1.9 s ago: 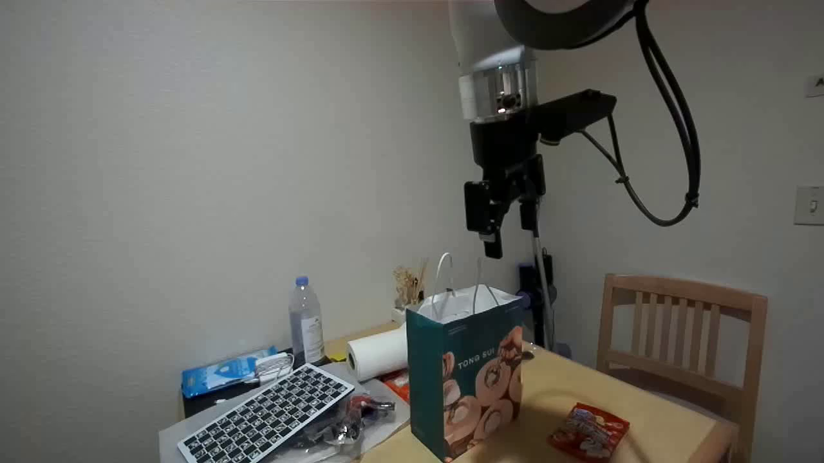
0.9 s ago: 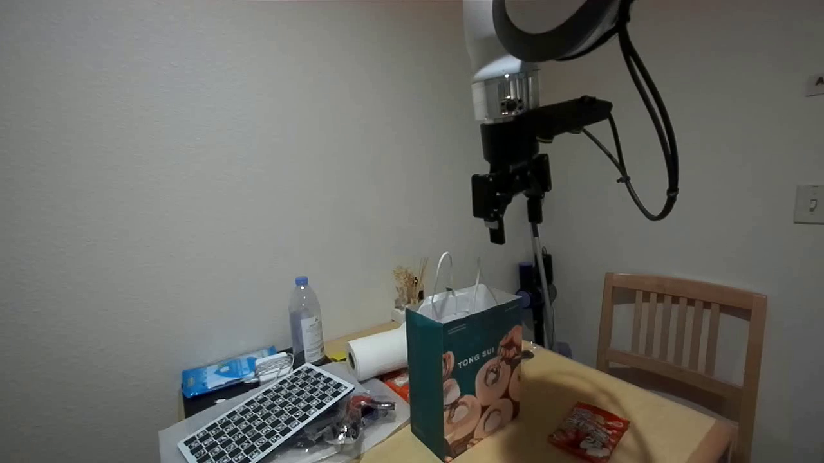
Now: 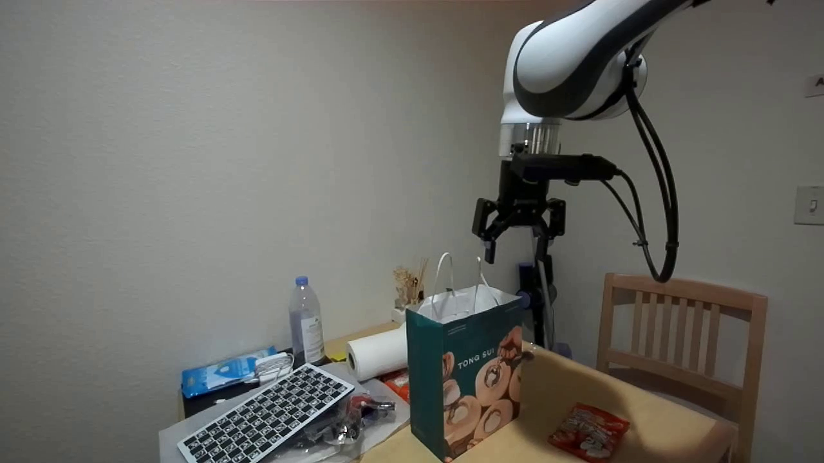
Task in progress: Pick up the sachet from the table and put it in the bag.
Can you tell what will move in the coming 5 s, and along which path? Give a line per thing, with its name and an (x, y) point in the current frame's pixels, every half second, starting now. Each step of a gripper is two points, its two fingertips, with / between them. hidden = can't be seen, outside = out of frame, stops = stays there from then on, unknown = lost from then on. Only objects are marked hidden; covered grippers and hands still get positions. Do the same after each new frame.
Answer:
gripper: (539, 261)/(492, 263) (579, 276)/(530, 282) (661, 324)/(604, 322) (664, 327)/(606, 323) (642, 360)/(583, 350) (648, 376)/(588, 367) (655, 385)/(601, 372) (667, 396)/(612, 383) (668, 407)/(615, 405) (666, 409)/(613, 407) (649, 410)/(599, 402)

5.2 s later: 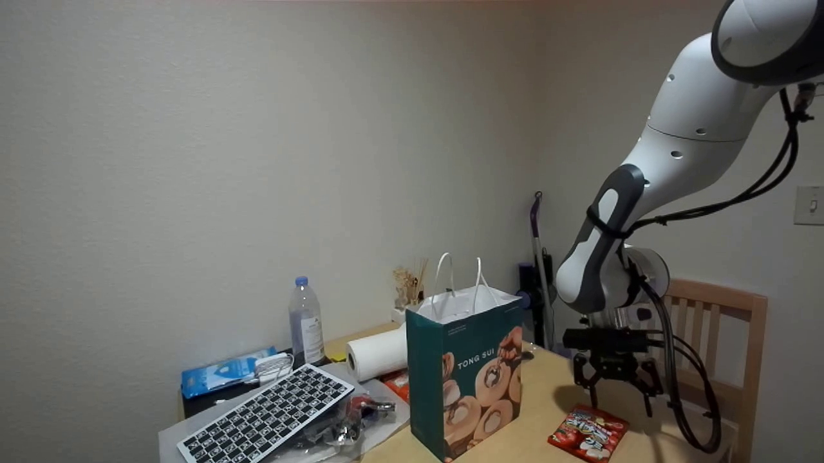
red snack sachet: (588, 433) (585, 435) (581, 437) (582, 438) (579, 433) (571, 414) (581, 384) (580, 365) (544, 314) (529, 269) (506, 228)
gripper: (648, 415)/(599, 407) (644, 420)/(595, 413) (623, 440)/(578, 433) (617, 442)/(593, 439) (608, 437)/(606, 437) (590, 408)/(588, 408) (605, 372)/(603, 371) (610, 363)/(608, 363) (565, 302)/(563, 301) (552, 262)/(550, 261) (533, 234)/(531, 234)

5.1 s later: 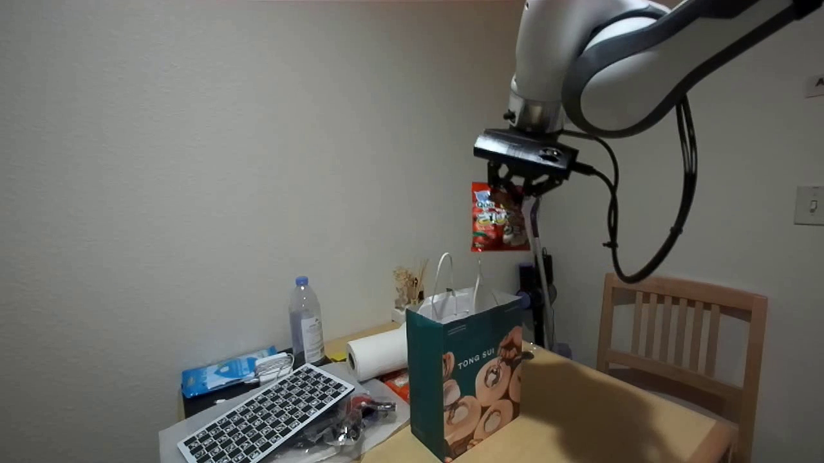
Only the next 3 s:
red snack sachet: (500, 217) (471, 227) (447, 235) (460, 232) (469, 230) hidden hidden
gripper: (519, 207)/(518, 207) (481, 170)/(480, 170) (463, 229)/(462, 229) (471, 221)/(470, 220) (489, 229)/(488, 228) (495, 239)/(485, 235) (508, 235)/(477, 223)

